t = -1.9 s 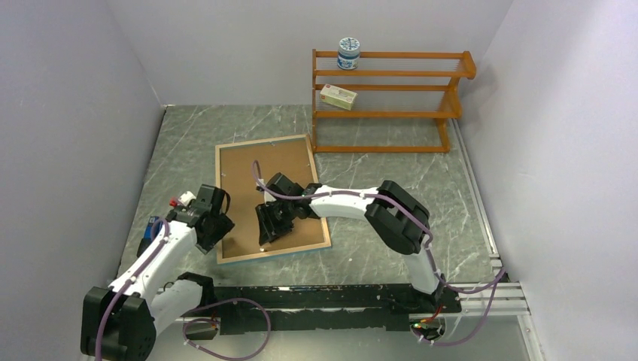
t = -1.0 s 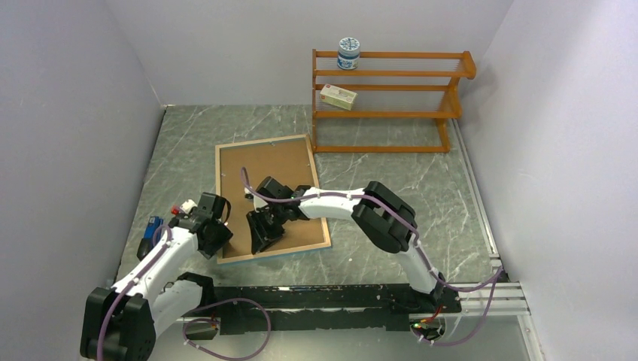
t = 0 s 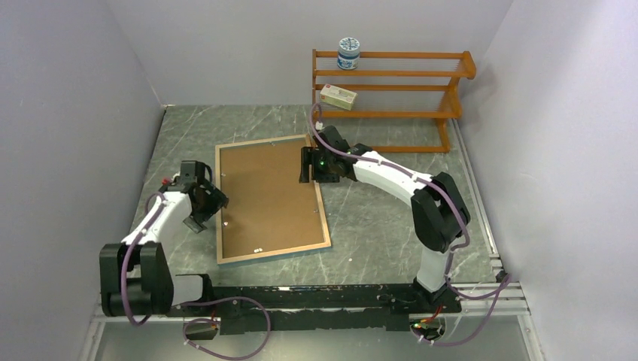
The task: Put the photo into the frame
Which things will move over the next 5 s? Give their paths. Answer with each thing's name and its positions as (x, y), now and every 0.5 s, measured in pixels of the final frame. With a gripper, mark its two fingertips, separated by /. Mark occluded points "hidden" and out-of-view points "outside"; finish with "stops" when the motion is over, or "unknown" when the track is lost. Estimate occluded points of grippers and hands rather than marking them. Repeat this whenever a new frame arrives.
wooden picture frame: (268, 196) (268, 196) (268, 196) (268, 196) (268, 196) (268, 195) (283, 196) (296, 199) (309, 204) (317, 211) (317, 211)
robot's left gripper: (206, 226)/(224, 207) (215, 217)/(228, 201) (226, 230)/(232, 223) (219, 174)/(233, 160) (223, 128)/(238, 119) (232, 142)/(244, 137) (229, 159)/(242, 152) (234, 180)/(246, 169) (240, 200)/(252, 187) (240, 212)/(254, 199) (239, 214)/(253, 201)
robot's right gripper: (300, 181)/(319, 181) (315, 191)/(327, 189) (316, 188)/(323, 186) (314, 204)/(326, 202) (308, 261)/(319, 256) (319, 253)/(329, 250) (347, 219)/(357, 221) (365, 197)/(375, 201) (371, 182)/(384, 188) (370, 195)/(391, 205) (366, 235)/(386, 241)

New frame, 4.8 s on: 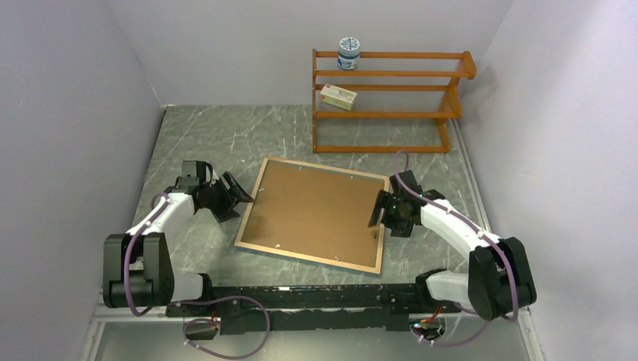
robot's left gripper: (239, 214)/(253, 200) (238, 213)/(252, 200) (245, 216)/(260, 204) (246, 218)/(262, 206) (246, 220)/(261, 208) (245, 220)/(261, 209) (245, 220)/(256, 212) (233, 219)/(248, 209) (245, 222)/(247, 220) (253, 226)/(255, 224) (250, 225)/(259, 219)
robot's right gripper: (370, 225)/(391, 233) (371, 235)/(390, 240) (376, 232)/(390, 235) (371, 235)/(386, 237) (380, 235)/(390, 236) (376, 227)/(391, 229) (346, 206)/(354, 209) (303, 198)/(311, 200) (277, 197)/(282, 198) (268, 194)/(272, 195) (265, 190)/(270, 191)

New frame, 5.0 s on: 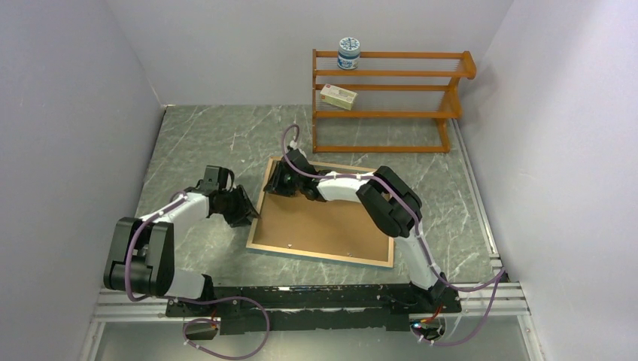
wooden picture frame: (324, 209) (324, 207) (323, 201) (322, 196) stops
robot's left gripper: (250, 222)/(259, 217) (256, 212)/(260, 210) (256, 210)/(260, 208) (256, 209)/(259, 207) (252, 210)/(260, 206) (253, 204)/(258, 202) stops

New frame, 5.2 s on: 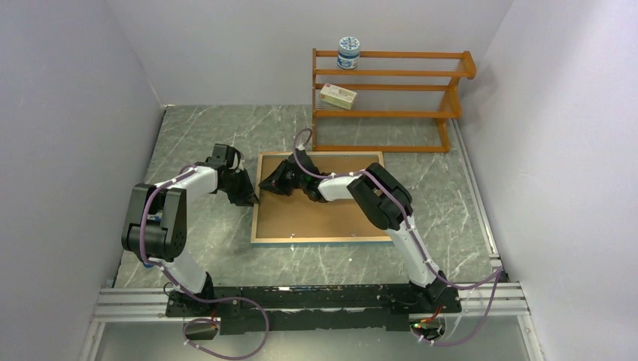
wooden picture frame: (322, 195) (322, 195) (322, 194) (322, 194) (322, 194) (327, 202) (333, 209) stops
robot's left gripper: (256, 206)/(259, 204) (255, 204)/(259, 203) (255, 178)/(260, 176) (260, 154)/(272, 150) (278, 143)/(289, 139) (279, 159)/(288, 157) (278, 175)/(290, 172) (259, 178)/(274, 173) (257, 210)/(273, 204) (262, 232)/(277, 225) (267, 231)/(275, 228)
robot's right gripper: (261, 185)/(262, 186) (275, 178)/(278, 181) (336, 173)/(342, 177) (350, 215)/(363, 223) (340, 237)/(354, 244) (350, 239)/(364, 246) (370, 220)/(386, 228) (375, 207)/(392, 215) (336, 221)/(359, 219) (320, 248)/(340, 235) (317, 258)/(336, 242)

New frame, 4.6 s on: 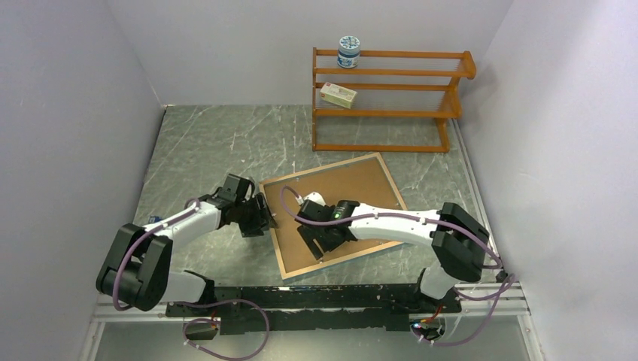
robot's left gripper: (263, 233)/(277, 226) (268, 230)/(275, 227) (269, 230)/(275, 227) (270, 230)/(275, 227) (269, 230)/(275, 227) (255, 229)/(270, 222) (254, 196)/(275, 190) (237, 200)/(257, 190) (184, 210)/(203, 189) (177, 228)/(195, 206) (177, 233)/(195, 211)
robot's right gripper: (319, 251)/(339, 238) (318, 259)/(336, 243) (321, 258)/(336, 245) (322, 257)/(336, 245) (332, 230)/(352, 224) (360, 221)/(380, 223) (365, 229)/(389, 235) (315, 232)/(337, 225) (267, 230)/(282, 224) (268, 235)/(279, 229) (270, 234)/(276, 231)

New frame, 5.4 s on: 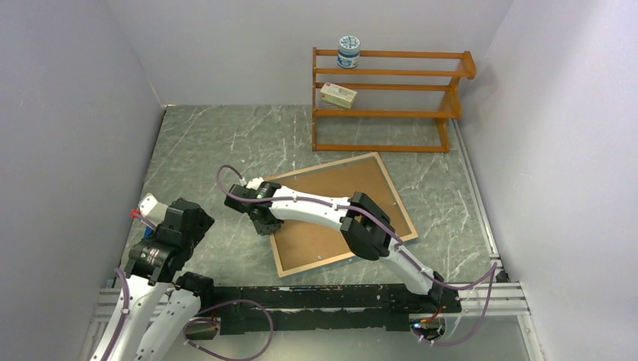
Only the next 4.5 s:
wooden picture frame: (333, 210) (322, 203) (318, 202) (318, 201) (311, 193) (293, 184) (287, 182) stops
robot's left gripper: (187, 239)/(204, 217) (220, 240)/(238, 222) (258, 240)/(271, 227) (267, 231)/(270, 228) (261, 217)/(265, 213) (247, 196)/(252, 192) (243, 194)/(247, 189) (243, 193)/(248, 188) (244, 188)/(248, 183) (228, 164)/(248, 151)
robot's right gripper: (270, 231)/(273, 230) (260, 215)/(263, 214) (254, 209)/(257, 208) (247, 206)/(264, 202) (295, 179)/(320, 168) (291, 228)/(309, 196) (283, 236)/(302, 209) (288, 234)/(302, 215) (295, 224)/(299, 219) (294, 221)/(299, 215)

